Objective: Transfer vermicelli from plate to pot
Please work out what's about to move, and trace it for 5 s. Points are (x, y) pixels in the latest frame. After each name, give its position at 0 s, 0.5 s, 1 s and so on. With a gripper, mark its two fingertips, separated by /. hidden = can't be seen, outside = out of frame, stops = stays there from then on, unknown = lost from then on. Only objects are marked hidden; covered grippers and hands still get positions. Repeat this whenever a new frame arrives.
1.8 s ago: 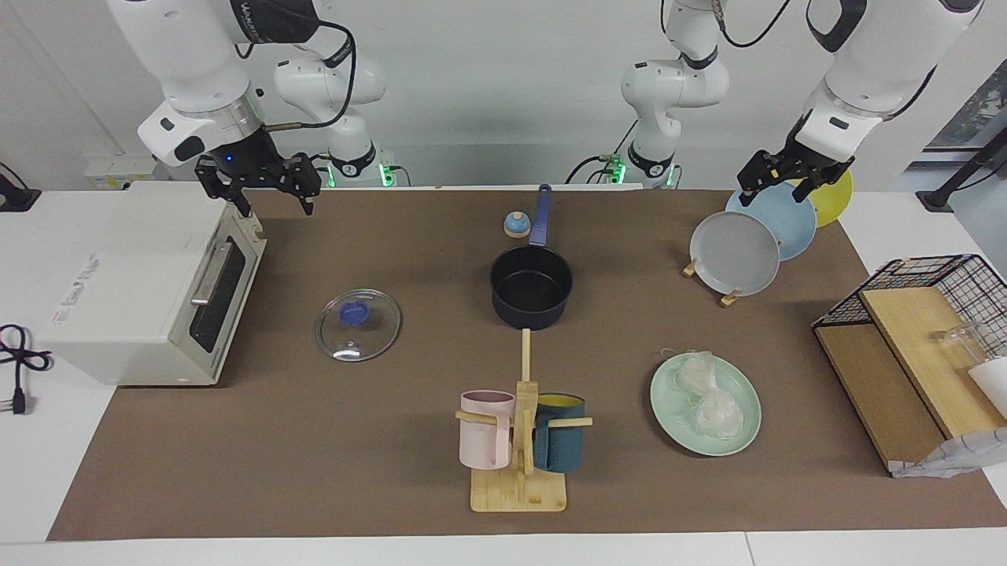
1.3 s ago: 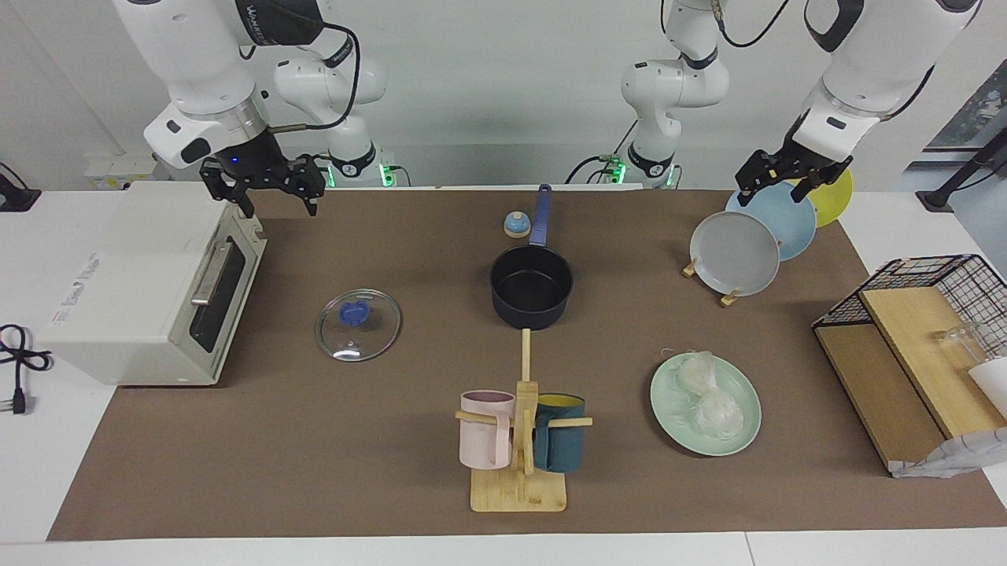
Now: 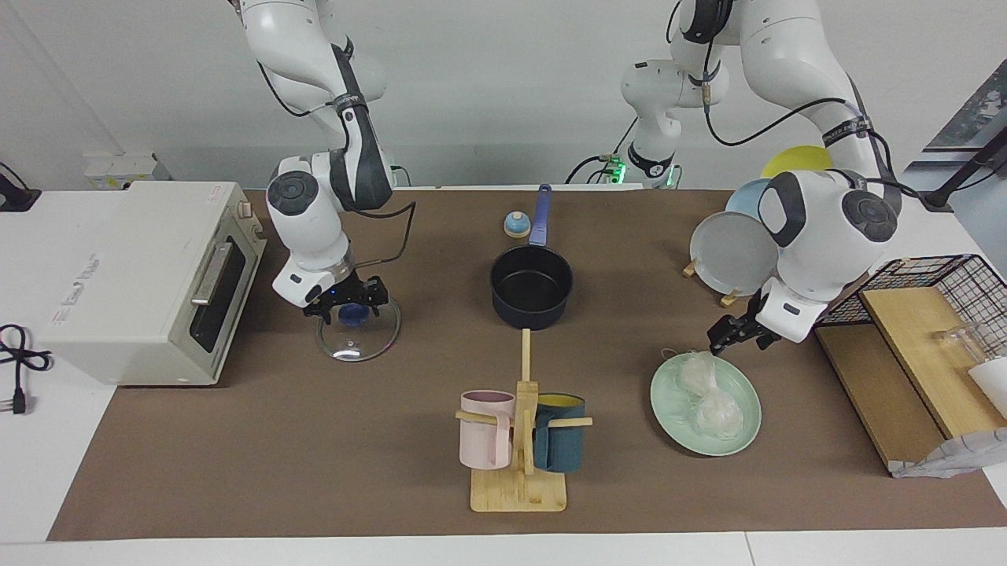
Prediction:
white vermicelli bundle: (708, 396) (709, 398) (711, 400) (706, 371) (679, 322) (562, 281) (532, 290) stops
glass lid with blue knob: (359, 324) (359, 324) (359, 324) (356, 320) (353, 313) (366, 296) (378, 290) (410, 282) (458, 270) (498, 259) (526, 266)
robot's left gripper: (715, 359)/(757, 352) (690, 379)/(732, 373) (693, 383)/(723, 379) (715, 378)/(722, 376) (656, 286)/(663, 285) (527, 258)/(534, 257) (524, 281)/(530, 280) (524, 291)/(533, 290) (608, 253)/(649, 248) (720, 226)/(765, 222) (728, 225)/(775, 220)
robot's right gripper: (332, 322)/(376, 314) (336, 322)/(376, 315) (338, 322)/(375, 315) (342, 321)/(372, 315) (334, 306)/(367, 299) (344, 290)/(378, 282) (355, 288)/(388, 280) (377, 281)/(411, 275) (417, 269)/(451, 264) (506, 247)/(537, 242) (512, 264)/(542, 259)

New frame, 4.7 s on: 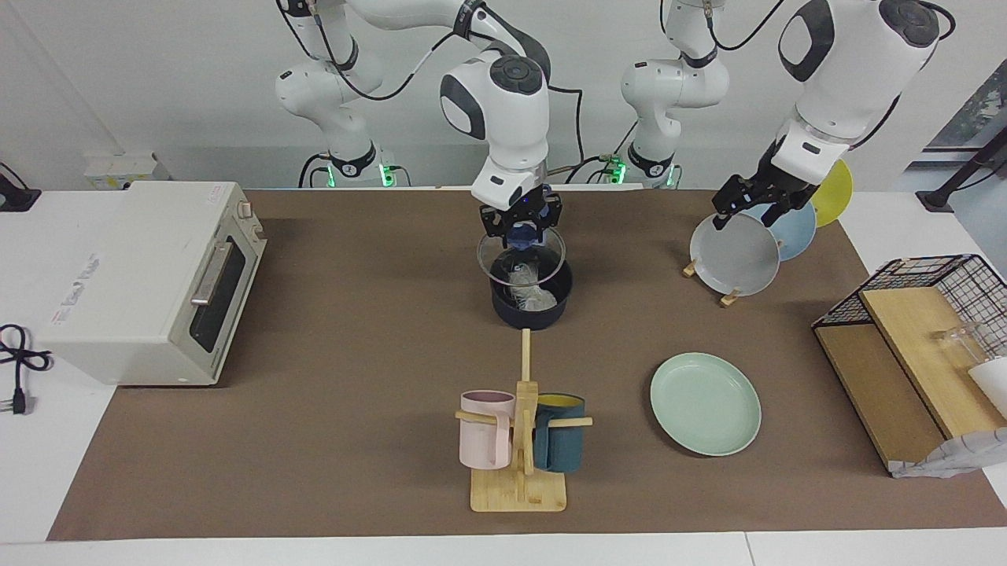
glass lid with blue knob: (521, 253) (530, 274) stops
robot's right gripper: (510, 257)/(539, 251) (517, 268)/(546, 263) (518, 270)/(547, 265) (519, 272)/(548, 267) (520, 273)/(549, 269) (487, 274)/(532, 272) (376, 233)/(431, 233) (287, 196)/(345, 198) (263, 203)/(320, 205) (264, 203)/(321, 204) (256, 203)/(313, 205)

